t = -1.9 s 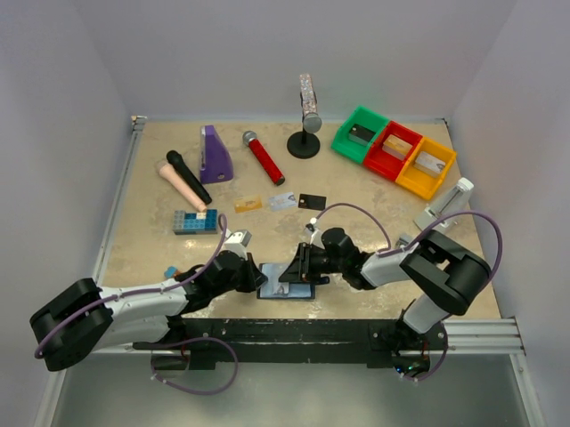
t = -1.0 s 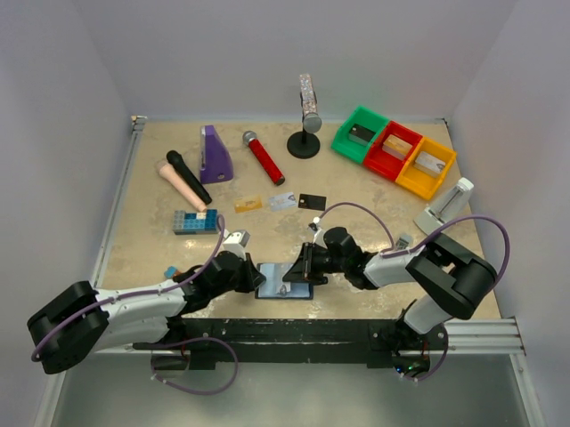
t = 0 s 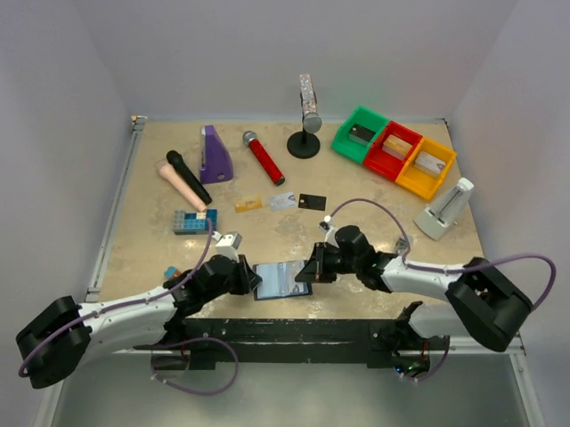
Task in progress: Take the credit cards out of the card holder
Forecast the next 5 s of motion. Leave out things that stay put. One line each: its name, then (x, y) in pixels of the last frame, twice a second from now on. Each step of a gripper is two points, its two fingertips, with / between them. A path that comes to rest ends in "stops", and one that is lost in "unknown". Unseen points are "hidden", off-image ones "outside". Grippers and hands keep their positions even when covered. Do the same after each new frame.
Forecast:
silver credit card: (297, 277) (302, 284) (307, 306) (306, 313) (304, 312) (303, 312) (290, 282) (267, 244) (275, 231) (281, 226) (284, 222)
robot's left gripper: (258, 278)/(261, 278) (261, 246)/(274, 253) (280, 279)/(281, 294) (288, 292)/(287, 302) (291, 298)/(290, 303) (292, 302)/(292, 302) (277, 274)/(277, 274) (260, 243)/(260, 243) (269, 228)/(269, 228) (275, 224)/(275, 224) (275, 222)/(275, 222)
robot's right gripper: (296, 279)/(296, 279) (303, 273)/(303, 273) (314, 314)/(314, 314) (309, 314)/(309, 314) (307, 312)/(307, 312) (306, 312)/(306, 310) (315, 288)/(324, 268) (317, 278)/(332, 267) stops

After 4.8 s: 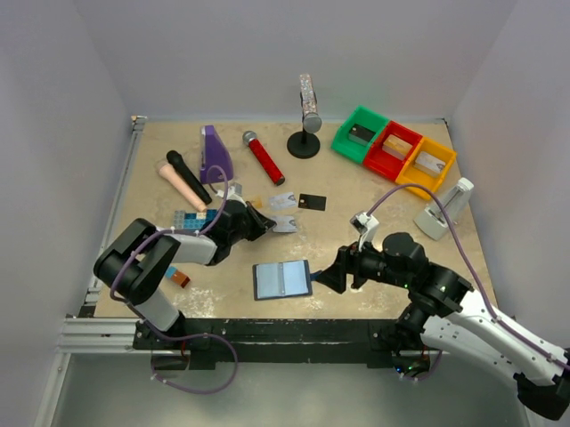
robot's left gripper: (275, 223)/(275, 223) (276, 218)/(276, 218) (274, 219)/(276, 217) (267, 215)/(270, 212) (259, 213)/(266, 209) (253, 272)/(261, 270) (247, 277)/(254, 274) (248, 279)/(255, 276) (254, 282)/(263, 280) stops
robot's right gripper: (316, 277)/(330, 267) (315, 277)/(330, 267) (315, 276)/(331, 266) (315, 276)/(331, 266) (318, 274)/(339, 267) (318, 285)/(337, 280) (315, 277)/(324, 275) (317, 277)/(317, 277) (317, 284)/(317, 284) stops

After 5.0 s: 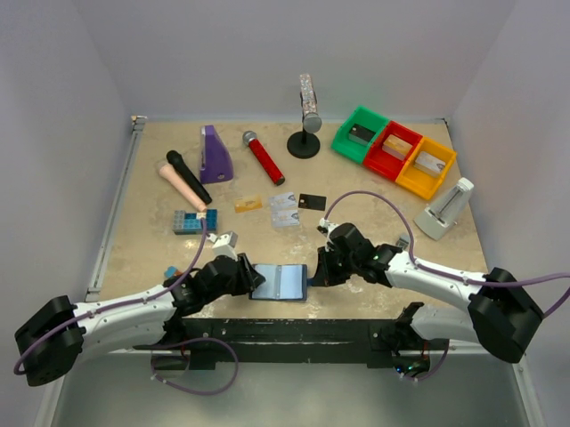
robot's left gripper: (256, 280)/(264, 278) (256, 281)/(264, 280) (268, 282)/(275, 282) (281, 278)/(287, 279) (281, 277)/(289, 278) (268, 266)/(278, 267) (275, 255)/(288, 258) (280, 267)/(295, 270) (283, 270)/(298, 273) stops

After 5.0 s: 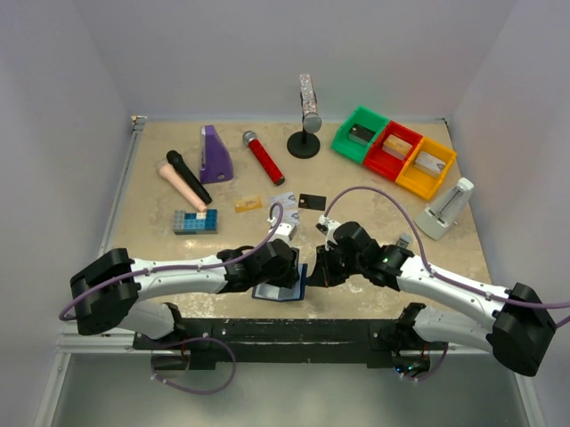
dark blue card holder: (280, 282) (280, 282) (280, 282) (281, 282) (281, 282) (281, 282) (281, 282) (286, 283) stops
dark grey credit card: (288, 283) (286, 282) (287, 282) (289, 282) (287, 282) (283, 281) stops
robot's left gripper: (284, 273)/(299, 276) (286, 274)/(297, 276) (273, 267)/(287, 269) (270, 266)/(286, 269) (285, 276)/(300, 281) (284, 277)/(298, 282) (273, 272)/(287, 277) (273, 273)/(281, 275) (262, 266)/(272, 268) (275, 267)/(279, 268) (268, 277)/(270, 277)
robot's right gripper: (310, 283)/(310, 283) (310, 282)/(310, 282) (311, 283)/(311, 283) (311, 283)/(311, 283) (311, 283)/(311, 283) (311, 283)/(311, 283) (311, 283)/(311, 283) (313, 284)/(321, 281) (317, 276)/(323, 274) (290, 279)/(295, 279) (286, 282)/(292, 282)

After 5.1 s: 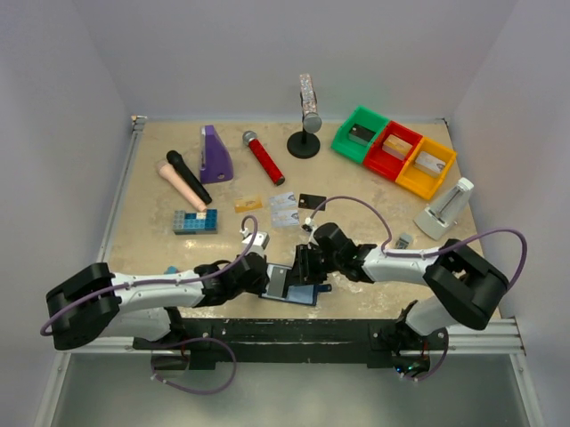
robot's right gripper: (286, 283)/(293, 284) (282, 283)/(290, 284) (284, 284)/(288, 285) (282, 282)/(287, 283) (280, 279)/(284, 280) (276, 281)/(280, 282) (276, 282)/(279, 283) (280, 282)/(283, 283) (283, 283)/(286, 284) stops

